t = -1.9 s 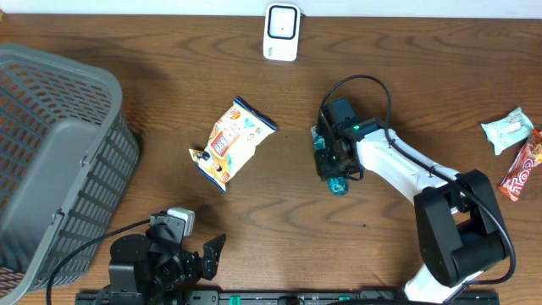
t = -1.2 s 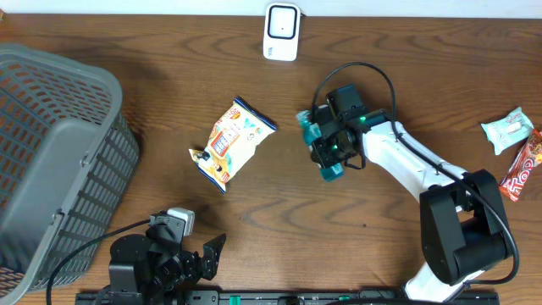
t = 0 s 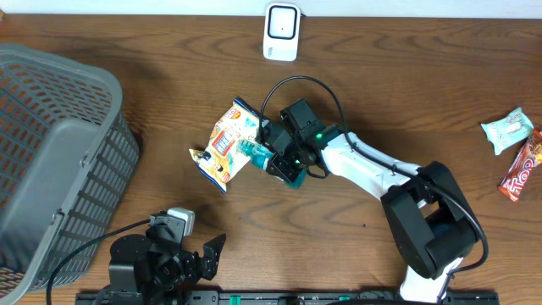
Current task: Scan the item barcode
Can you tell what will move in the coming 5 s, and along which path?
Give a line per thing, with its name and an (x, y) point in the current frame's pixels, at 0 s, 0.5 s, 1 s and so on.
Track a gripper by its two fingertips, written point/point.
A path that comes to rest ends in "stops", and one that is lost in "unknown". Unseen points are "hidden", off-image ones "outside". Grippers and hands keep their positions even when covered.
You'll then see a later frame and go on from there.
teal mouthwash bottle: (273, 164) (271, 165) (268, 168) (268, 167) (270, 165) (274, 161) (279, 158) (284, 119) (288, 72) (292, 25) (291, 13)
robot's right gripper: (267, 169)/(274, 161) (263, 178)/(278, 161) (263, 179)/(286, 156) (270, 183)/(296, 158) (276, 195)/(289, 180) (279, 188)/(284, 183) (286, 182)/(291, 177) (286, 121)/(292, 114) (305, 72)/(314, 65) (302, 21)/(309, 15) (297, 18)/(303, 11)

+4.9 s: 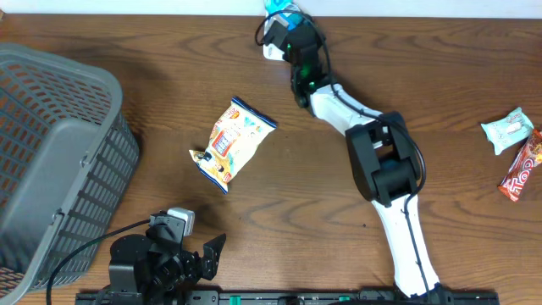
teal mouthwash bottle: (284, 12) (320, 16) (400, 39) hidden hidden (530, 132) stops
yellow and white snack bag: (232, 144) (232, 144) (232, 144) (232, 144) (232, 144) (232, 144) (232, 144) (238, 142) (248, 139) (258, 136) (257, 131)
pale mint packet: (507, 130) (507, 130) (507, 130) (519, 146) (531, 161) (536, 167) stops
red candy bar: (523, 165) (523, 165) (523, 165) hidden hidden (534, 201) stops
robot's right gripper: (300, 20)/(305, 13) (335, 21)/(340, 14) (428, 75)/(436, 68) (512, 119)/(524, 118) (516, 106)/outside (361, 35)/(399, 54) (238, 118)/(277, 132) (206, 129)/(241, 143) (228, 145)/(228, 145) (259, 135)/(259, 135) (255, 126)/(255, 126)

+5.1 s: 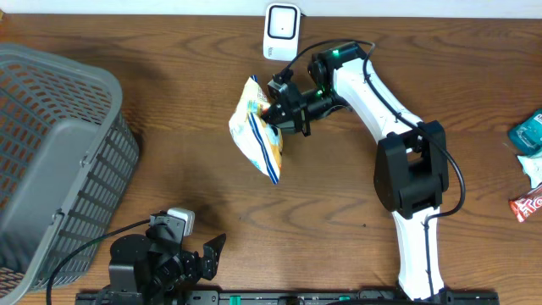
yellow and white snack bag: (257, 130) (261, 138) (271, 125) (285, 118) (311, 132) (317, 136) (314, 132) (305, 138) (293, 129) (281, 119) (271, 110)
robot's right gripper: (256, 128)/(256, 128) (259, 137)/(259, 137) (266, 126)/(266, 126) (290, 116)/(290, 116) (311, 135)/(311, 135) (316, 137)/(316, 137) (319, 128)/(319, 128) (298, 134)/(298, 134) (276, 114)/(276, 114) (263, 109)/(263, 109) (279, 113)/(279, 113)

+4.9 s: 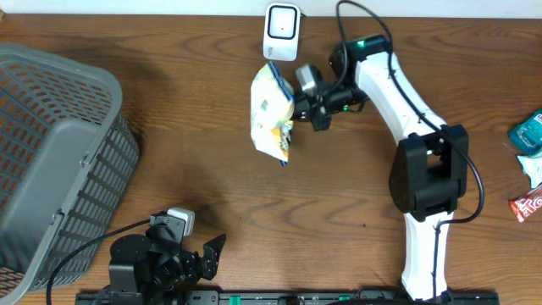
yellow and white snack bag: (272, 112) (269, 103) (266, 94) (265, 86) (272, 84) (276, 84) (281, 75) (287, 59) (292, 53) (345, 81) (446, 121)
robot's right gripper: (273, 114)/(273, 114) (269, 105)/(269, 105) (266, 58)/(267, 58) (256, 49)/(272, 64) (243, 77)/(268, 86) (250, 57)/(281, 63) (272, 78)/(272, 78) (281, 68)/(281, 68) (279, 48)/(279, 48) (331, 83)/(331, 83) (469, 116)/(469, 116)

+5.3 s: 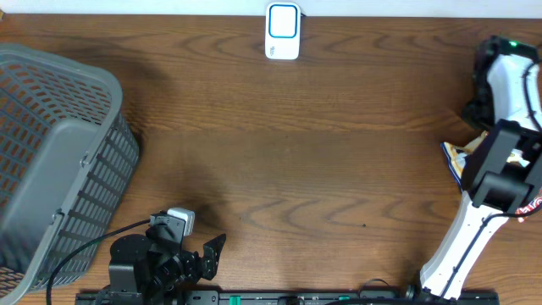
robot's right gripper: (483, 126)/(514, 145) (510, 71)/(540, 112) (528, 46)/outside (536, 70)/outside (513, 120)/outside (493, 127)/(538, 169) (502, 235)/outside (502, 278)/outside (442, 277)/(513, 283) (408, 189)/(465, 181) (386, 179)/(436, 168)

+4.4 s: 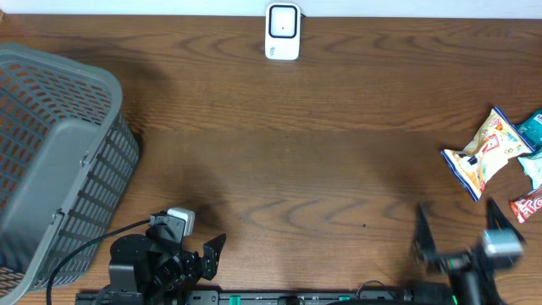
robot's left gripper: (186, 225)/(224, 237) (186, 225)/(224, 237) (186, 225)/(224, 237) (186, 225)/(224, 237) (186, 225)/(224, 237) (185, 222)/(223, 235) (149, 175)/(196, 183) (148, 172)/(193, 175) (142, 174)/(187, 173) stops
robot's right gripper: (421, 203)/(483, 197) (388, 179)/(438, 168) (381, 177)/(428, 167) (375, 178)/(421, 167) stops

